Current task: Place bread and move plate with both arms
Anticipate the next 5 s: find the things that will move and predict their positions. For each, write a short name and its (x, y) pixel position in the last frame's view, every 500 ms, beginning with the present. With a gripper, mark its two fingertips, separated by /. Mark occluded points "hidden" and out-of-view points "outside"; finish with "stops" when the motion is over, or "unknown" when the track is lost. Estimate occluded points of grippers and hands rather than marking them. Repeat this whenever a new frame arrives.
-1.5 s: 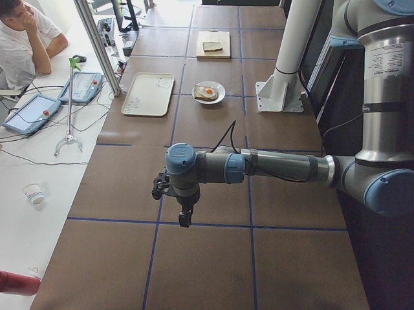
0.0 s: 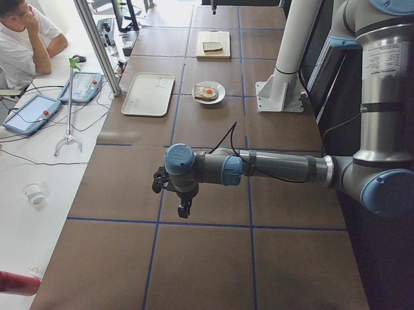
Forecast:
plain bread slice: (212, 46) (212, 46) (212, 46) (212, 46) (212, 46) (212, 47) (210, 48) (209, 49) (207, 52) (205, 66) (203, 78)
robot's right gripper: (215, 15)/(214, 10) (214, 27)/(214, 22) (211, 38)/(212, 34) (210, 42)/(212, 39) (211, 44)/(212, 41) (211, 45)/(212, 42) (212, 44)/(212, 43) (211, 44)/(211, 43) (206, 46)/(206, 46) (203, 60)/(203, 60) (202, 73)/(202, 73)

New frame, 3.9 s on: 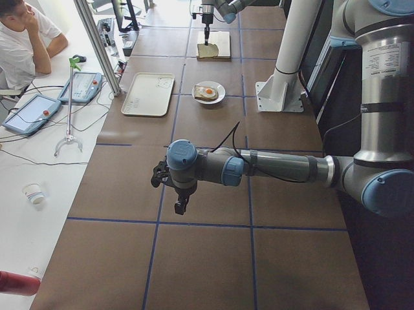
plain bread slice: (208, 50) (205, 64) (203, 77) (204, 81) (205, 85) (206, 89) stops
robot's left gripper: (184, 210)/(192, 189) (184, 210)/(192, 188) (184, 209)/(192, 188) (184, 209)/(192, 188) (184, 209)/(192, 188) (184, 209)/(192, 188) (184, 209)/(192, 188) (184, 207)/(192, 186) (188, 182)/(191, 162) (194, 145)/(193, 127) (202, 116)/(200, 100)
robot's right gripper: (208, 45)/(208, 45) (203, 58)/(203, 58) (202, 71)/(202, 71) (203, 80)/(203, 80) (206, 83)/(206, 83) (207, 83)/(207, 83) (206, 83)/(207, 83) (205, 83)/(207, 82) (204, 68)/(207, 67) (203, 55)/(206, 54) (206, 43)/(207, 40)

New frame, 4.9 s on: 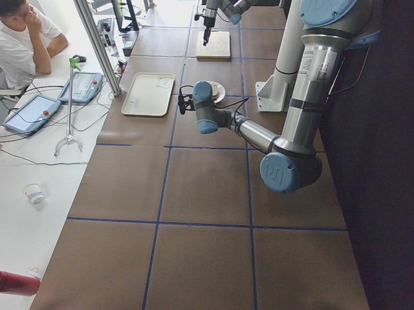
robot's left gripper: (201, 119)/(198, 103) (204, 110)/(202, 95) (204, 107)/(202, 93) (206, 107)/(204, 95) (207, 106)/(205, 97) (209, 106)/(207, 98) (210, 105)/(209, 98) (211, 105)/(210, 100) (211, 104)/(210, 99) (212, 103)/(211, 100) (211, 97)/(211, 97)
robot's right gripper: (206, 45)/(207, 43) (206, 35)/(207, 32) (207, 33)/(208, 31) stops

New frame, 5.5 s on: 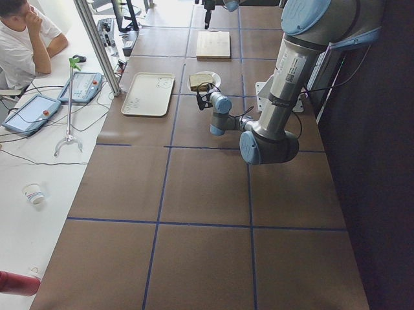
plain bread slice: (201, 80) (180, 77) (165, 80) (152, 85) (143, 88) stops
white plate with egg toast: (204, 82) (183, 79) (169, 82) (155, 87) (146, 91) stops
robot's left gripper: (208, 91)/(208, 91) (189, 87)/(189, 86) (164, 90)/(164, 89) (155, 95)/(155, 94) (155, 97)/(154, 96) (157, 99)/(154, 94) (156, 102)/(152, 94) (154, 109)/(151, 99) (146, 122)/(146, 109) (153, 156)/(160, 144) (167, 199)/(175, 183)
robot's right gripper: (207, 29)/(208, 27) (207, 26)/(209, 25) (210, 24)/(211, 23) (212, 22)/(214, 21) (212, 23)/(214, 21) (212, 23)/(214, 21) (212, 23)/(214, 22) (211, 21)/(213, 20) (209, 18)/(210, 16) (210, 15)/(210, 12) (215, 8)/(214, 4)

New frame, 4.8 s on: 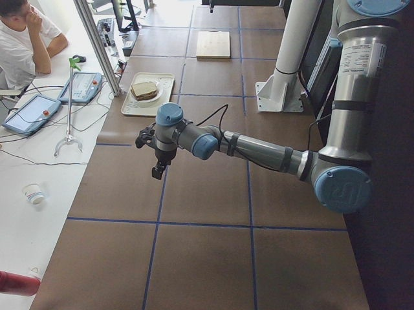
robot's left gripper: (160, 181)/(169, 167) (176, 207)/(182, 189) (190, 203)/(195, 181) (197, 213)/(203, 190) (198, 216)/(203, 192) (199, 219)/(204, 195) (202, 224)/(206, 200) (199, 223)/(205, 198) (198, 222)/(203, 198) (200, 226)/(205, 202) (201, 230)/(205, 205)
robot's right gripper: (213, 12)/(212, 8) (218, 4)/outside (218, 1)/outside (218, 0)/outside outside outside outside stops

